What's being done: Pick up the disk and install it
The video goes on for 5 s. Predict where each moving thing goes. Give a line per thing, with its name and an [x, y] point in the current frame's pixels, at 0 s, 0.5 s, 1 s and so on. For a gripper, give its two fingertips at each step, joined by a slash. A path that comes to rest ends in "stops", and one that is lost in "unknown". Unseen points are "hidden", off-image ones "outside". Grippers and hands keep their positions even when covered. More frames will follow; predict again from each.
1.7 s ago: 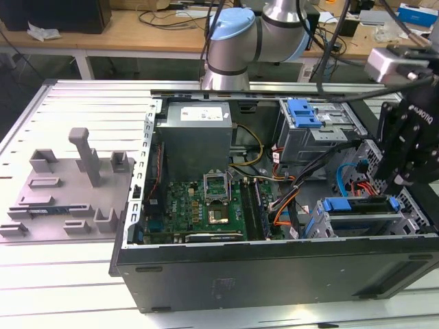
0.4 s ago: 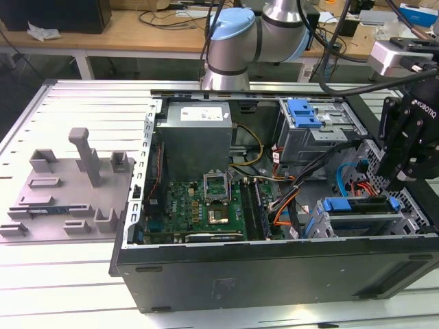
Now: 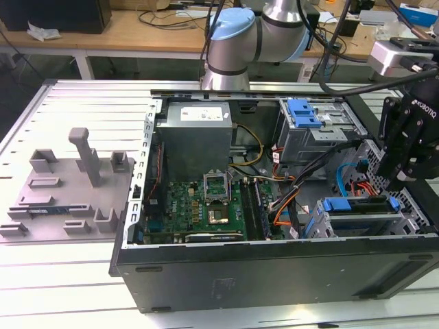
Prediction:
gripper: [381, 174]/[390, 187] [380, 173]/[389, 185] [369, 159]/[378, 169] [363, 157]/[371, 166] [361, 156]/[369, 165] [359, 157]/[367, 166] [360, 160]/[368, 169] [361, 162]/[369, 171] [363, 165]/[366, 169] stops

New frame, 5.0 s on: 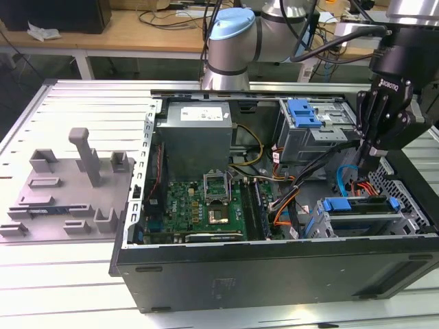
gripper: [364, 167]/[364, 167] [362, 164]/[366, 169] [361, 165]/[366, 170] [360, 165]/[364, 170] [360, 165]/[362, 168] [360, 165]/[362, 167] [361, 169]/[363, 171] [364, 173]/[365, 175] [365, 174]/[367, 177] [366, 176]/[368, 179] [366, 180]/[368, 183]

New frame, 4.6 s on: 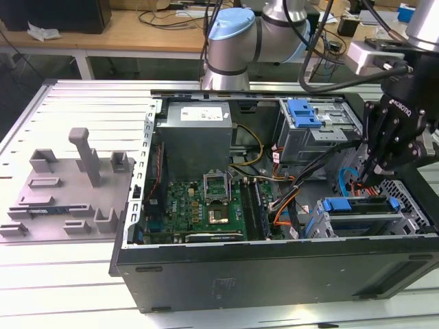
gripper: [366, 177]/[368, 180] [367, 181]/[368, 184] [366, 186]/[368, 189] [366, 187]/[368, 190] [365, 187]/[367, 190] [365, 187]/[367, 190] [365, 188]/[367, 191] [366, 189]/[368, 192] stops

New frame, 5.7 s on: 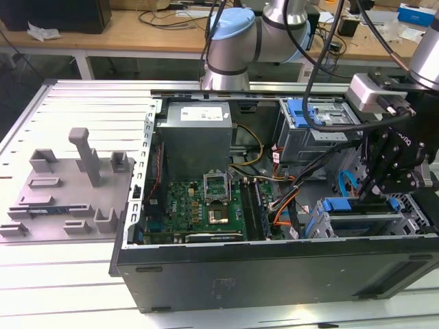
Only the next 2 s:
gripper: [364, 195]/[365, 198] [360, 195]/[364, 202] [366, 183]/[373, 194] [375, 178]/[376, 181] [376, 179]/[376, 179]

